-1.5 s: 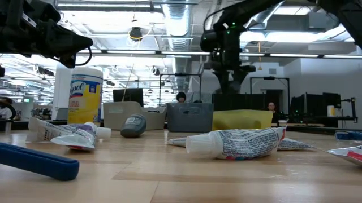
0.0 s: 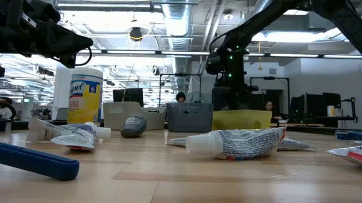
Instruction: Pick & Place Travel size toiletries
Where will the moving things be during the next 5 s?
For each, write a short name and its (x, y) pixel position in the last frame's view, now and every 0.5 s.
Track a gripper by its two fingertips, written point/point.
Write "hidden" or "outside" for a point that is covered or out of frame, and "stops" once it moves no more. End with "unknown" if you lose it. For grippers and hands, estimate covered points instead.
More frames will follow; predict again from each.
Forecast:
gray travel-size bottle: (134, 126) (134, 126) (134, 126) (134, 126) (134, 126) (134, 126) (134, 126) (135, 126) (143, 126) (149, 115) (177, 90)
robot's right gripper: (233, 115)/(241, 114) (233, 115)/(242, 113) (211, 78)/(221, 79) (166, 51)/(183, 59) (153, 37)/(174, 49) (123, 69)/(147, 81) (123, 102)/(149, 109) (122, 121)/(148, 126) (126, 133)/(148, 136) (125, 110)/(144, 114) (152, 75)/(165, 78)

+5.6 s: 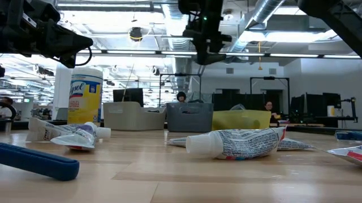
gray travel-size bottle: (210, 59) (218, 62) (229, 47) (242, 20) (254, 76) (239, 104) (236, 108) (234, 112) stops
robot's right gripper: (201, 64)/(209, 64) (214, 70)/(221, 69) (212, 65)/(219, 65) (232, 28)/(239, 30) (241, 81)/(250, 83) (227, 107)/(235, 107) (227, 114)/(238, 113) (226, 80)/(237, 81) (263, 71)/(281, 72) (314, 115)/(345, 116) (346, 145)/outside

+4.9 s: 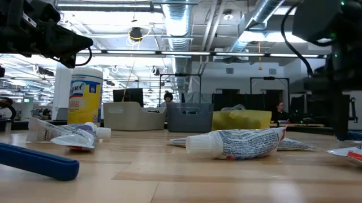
blue disposable razor: (352, 136) (337, 128) (306, 113) (223, 83) (188, 97) hidden hidden hidden hidden hidden hidden
robot's right gripper: (344, 141)/outside (361, 146)/outside (297, 113)/(298, 114) (219, 82)/(220, 83) (182, 96)/(183, 96) (184, 114)/(187, 114) (190, 105)/(200, 106) (213, 60)/(228, 60) outside outside outside

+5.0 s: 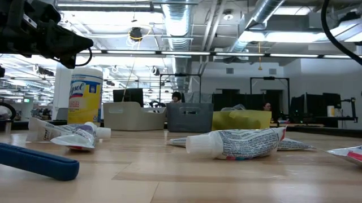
blue disposable razor: hidden hidden (322, 105) (234, 84) hidden hidden hidden hidden hidden hidden hidden
robot's left gripper: (93, 44)/(93, 44) (93, 44)/(93, 44) (93, 44)/(93, 44) (93, 44)/(93, 44) (93, 43)/(93, 43) (93, 43)/(93, 42) (93, 42)/(93, 42) (93, 42)/(93, 42) (94, 36)/(93, 36) (93, 20)/(92, 19) outside
robot's right gripper: outside outside (328, 109)/(330, 109) (221, 83)/(222, 83) (191, 94)/(191, 94) (189, 114)/(192, 115) (180, 86)/(191, 90) outside outside outside outside

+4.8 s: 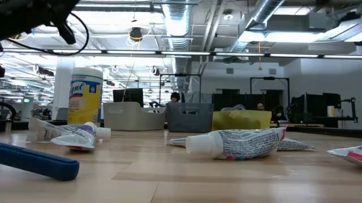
robot's left gripper: outside outside (92, 1)/outside outside outside (119, 1)/(119, 1) (94, 65)/(99, 60) (53, 114)/(68, 114) (51, 128)/(65, 128) (50, 133)/(56, 134) (91, 107)/(92, 106)
robot's right gripper: outside outside (298, 39)/(298, 39) (291, 47)/(291, 47) (286, 52)/(286, 52) stops

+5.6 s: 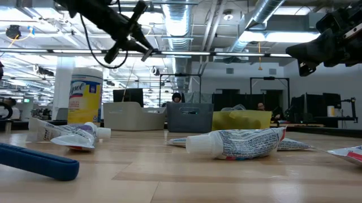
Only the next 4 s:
blue disposable razor: (149, 54) (170, 74) (187, 92) (188, 102) hidden hidden hidden hidden hidden
robot's left gripper: (152, 53)/(153, 52) (181, 62)/(182, 61) (186, 98)/(187, 98) (185, 105)/(187, 105) (185, 93)/(191, 90) (116, 45)/(123, 36) outside outside outside

